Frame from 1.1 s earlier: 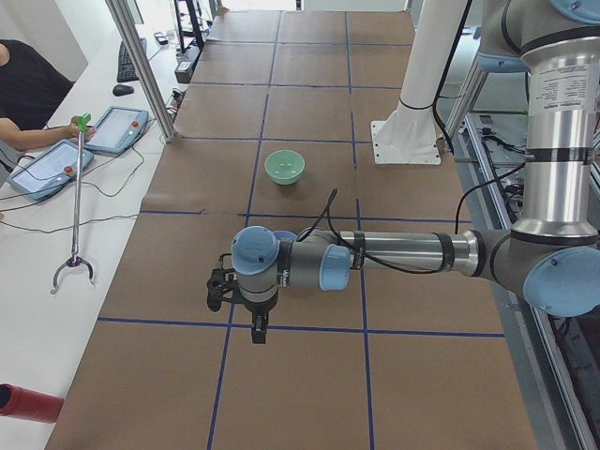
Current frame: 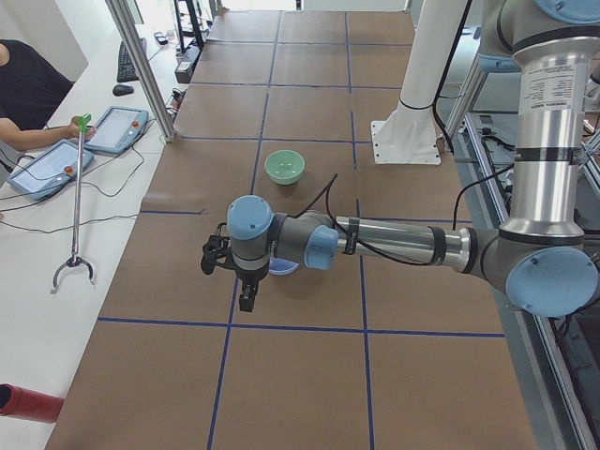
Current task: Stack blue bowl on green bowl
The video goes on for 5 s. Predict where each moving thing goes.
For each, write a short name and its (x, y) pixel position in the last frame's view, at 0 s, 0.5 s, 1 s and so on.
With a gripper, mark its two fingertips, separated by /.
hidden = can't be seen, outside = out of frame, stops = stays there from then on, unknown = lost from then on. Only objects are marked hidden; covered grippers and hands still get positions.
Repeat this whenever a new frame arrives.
blue bowl: (279, 252) (279, 252) (279, 252) (279, 252) (281, 251) (281, 235) (278, 207) (277, 179) (281, 149) stops
robot gripper: (246, 310)/(249, 294) (257, 304)/(260, 288) (269, 297)/(271, 282) (280, 290)/(281, 275) (282, 283)/(282, 274) (279, 263)/(280, 257) (274, 231)/(275, 225) (275, 200)/(276, 195) (289, 171)/(288, 167) (292, 167)/(290, 163) (293, 165)/(290, 162)

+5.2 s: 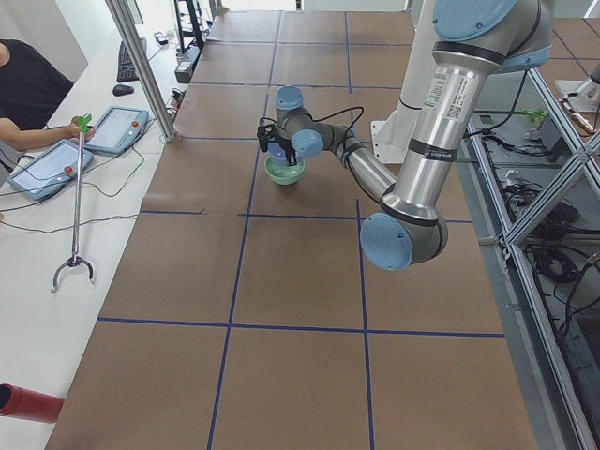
blue bowl: (284, 151) (284, 155) (284, 159) stops
robot gripper: (293, 165)/(291, 162) (290, 169)/(288, 165) (287, 173)/(286, 168) (283, 177)/(283, 170) (249, 187)/(253, 178) (242, 243)/(247, 230) (243, 303)/(248, 287) (255, 328)/(260, 311) (261, 342)/(266, 325) stops

